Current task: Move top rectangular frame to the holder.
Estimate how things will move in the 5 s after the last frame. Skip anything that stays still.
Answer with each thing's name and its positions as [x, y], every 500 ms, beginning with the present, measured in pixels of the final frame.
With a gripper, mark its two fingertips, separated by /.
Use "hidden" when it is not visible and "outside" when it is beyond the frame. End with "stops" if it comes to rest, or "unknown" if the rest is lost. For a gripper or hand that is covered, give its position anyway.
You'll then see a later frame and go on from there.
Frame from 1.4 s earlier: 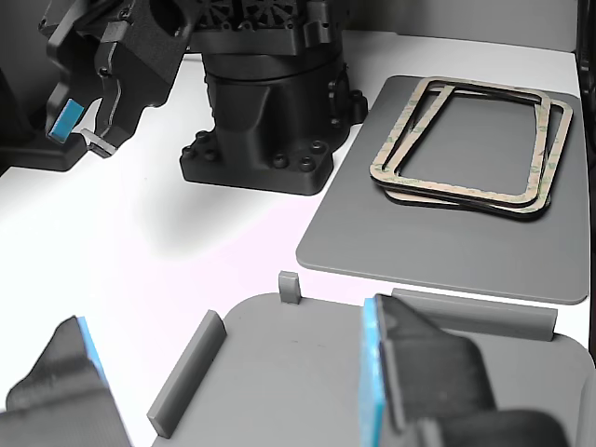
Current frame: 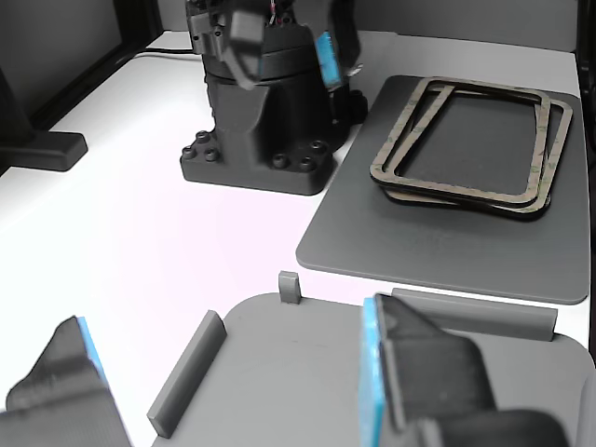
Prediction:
beige rectangular frame: [470, 138] [470, 138] [470, 138] [470, 138] [470, 138] [470, 138] [470, 138] [470, 138] [470, 139] [488, 126] [519, 102]
left gripper: [251, 88]/[335, 88] [347, 125]/[402, 115] [442, 162]/[468, 142] [478, 185]/[492, 161] [475, 199]/[489, 176] [473, 204]/[486, 182] [472, 205]/[484, 185] [471, 204]/[481, 188] [469, 203]/[477, 191] [470, 179]/[479, 171] [473, 142]/[486, 135]

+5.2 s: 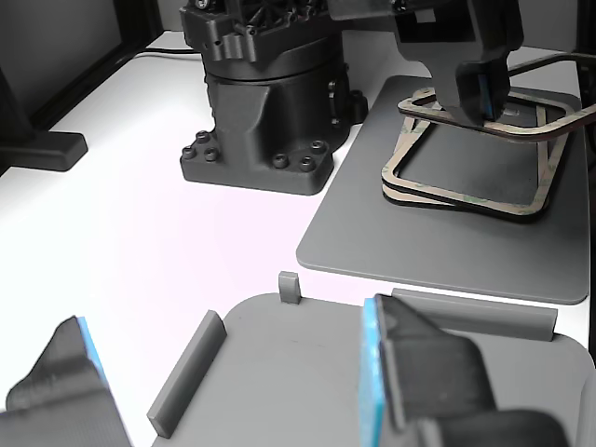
beige rectangular frame: [531, 93] [528, 97] [524, 101] [468, 193] [437, 275] [405, 357] [391, 390] [389, 390] [387, 389] [387, 392] [387, 398]
left gripper: [475, 127]/[489, 121] [427, 126]/[445, 121] [380, 125]/[401, 120] [275, 206]/[293, 205] [229, 280]/[249, 282] [183, 353]/[204, 359] [164, 382]/[186, 389] [163, 382]/[184, 389] [162, 381]/[183, 388] [163, 383]/[183, 391] [163, 389]/[183, 396]

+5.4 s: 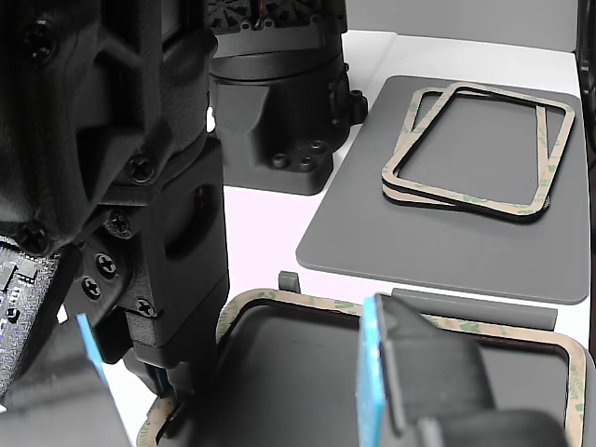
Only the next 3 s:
left gripper: [163, 395]/[183, 401] [166, 397]/[186, 402] [106, 365]/[189, 398] [64, 278]/[134, 303] [22, 190]/[80, 209] [30, 149]/[80, 163] [54, 142]/[102, 156]

